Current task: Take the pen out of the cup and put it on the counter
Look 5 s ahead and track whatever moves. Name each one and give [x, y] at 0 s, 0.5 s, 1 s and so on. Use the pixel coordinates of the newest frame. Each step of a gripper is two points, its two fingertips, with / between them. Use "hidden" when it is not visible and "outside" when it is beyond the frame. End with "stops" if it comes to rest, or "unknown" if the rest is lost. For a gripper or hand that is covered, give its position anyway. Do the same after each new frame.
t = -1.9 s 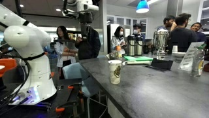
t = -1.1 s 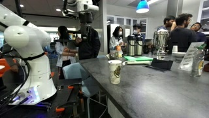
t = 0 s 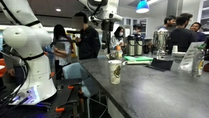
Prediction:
gripper: [104, 49]/[106, 48] [107, 54]/[108, 53] [112, 59]/[113, 57] [112, 63]/[112, 61] [113, 63]/[112, 61] [113, 65]/[113, 63] [113, 67]/[113, 65] [115, 68]/[115, 66] [115, 67]/[115, 66] [113, 67]/[113, 65] [112, 67]/[112, 66]

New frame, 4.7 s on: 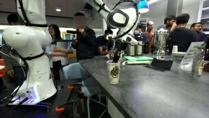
pen with blue cap: [113, 71] [113, 71] [113, 71] [112, 71] [112, 71] [112, 71] [112, 71] [113, 69] [113, 64] [116, 54] [118, 43]
gripper: [113, 67]/[113, 66] [112, 67]/[112, 66] [113, 66]/[113, 66] [112, 63]/[112, 63] [111, 65]/[111, 62] [111, 66]/[111, 65] [111, 66]/[111, 65] [112, 64]/[112, 64] [113, 59]/[113, 58] [111, 47]/[111, 47] [117, 38]/[117, 38]

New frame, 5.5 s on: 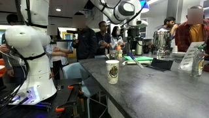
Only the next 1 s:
pen with blue cap: [136, 61] [134, 66] [134, 72]
gripper: [133, 55]/[132, 55] [130, 61]/[130, 61] [131, 56]/[132, 58]

